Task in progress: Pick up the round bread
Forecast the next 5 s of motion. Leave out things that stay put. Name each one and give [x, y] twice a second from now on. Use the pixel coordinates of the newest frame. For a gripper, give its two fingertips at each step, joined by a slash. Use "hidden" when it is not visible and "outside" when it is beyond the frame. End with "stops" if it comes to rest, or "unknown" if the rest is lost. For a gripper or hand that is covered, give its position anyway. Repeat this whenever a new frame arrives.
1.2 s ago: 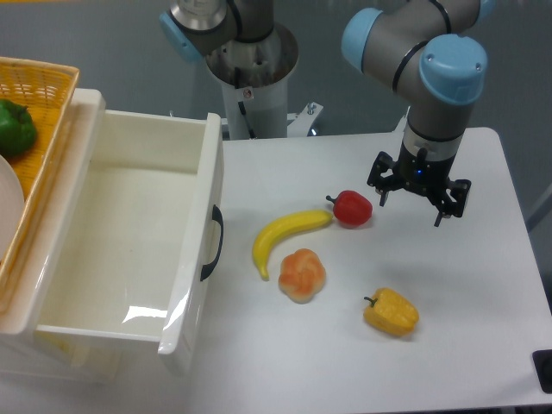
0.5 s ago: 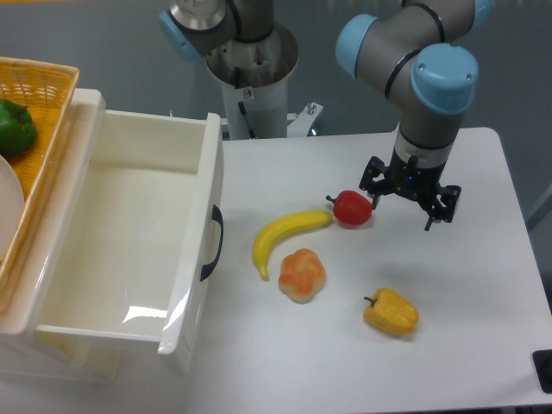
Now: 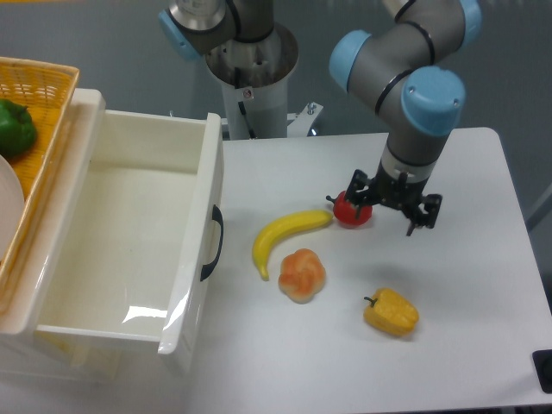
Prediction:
round bread roll: [302, 275] [302, 275] [302, 275] [302, 276] [302, 277] [305, 280] [310, 285] [326, 281] [335, 273] [331, 252] [318, 229]
gripper: [409, 228]/[361, 213] [368, 259]/[325, 239] [343, 286]/[303, 264] [330, 287]/[292, 265] [328, 287]/[291, 266] [318, 283]/[299, 273] [315, 282]/[315, 282] [336, 280]/[336, 280] [353, 279]/[353, 279] [341, 250]/[341, 250] [333, 225]/[333, 225]

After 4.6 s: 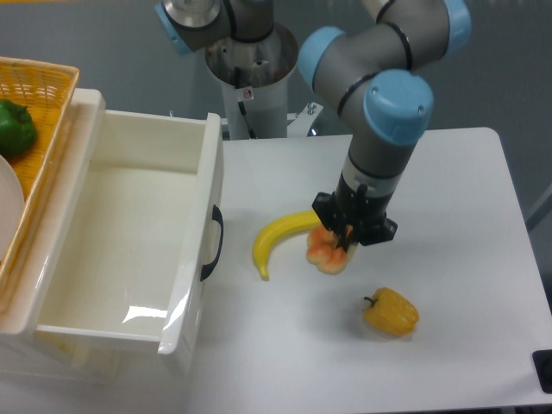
round bread roll: [330, 248] [317, 227] [266, 221] [215, 214] [174, 215] [163, 238] [152, 261] [88, 251] [105, 248] [110, 248] [110, 248]
gripper: [341, 247]/[341, 247] [329, 225]/[329, 225] [299, 215]/[299, 215] [248, 209]/[248, 209] [179, 208]/[179, 208] [175, 218]/[139, 199] [173, 218]/[130, 193] [163, 216]/[120, 191] [214, 229]/[158, 200] [283, 234]/[229, 210] [331, 235]/[282, 213]

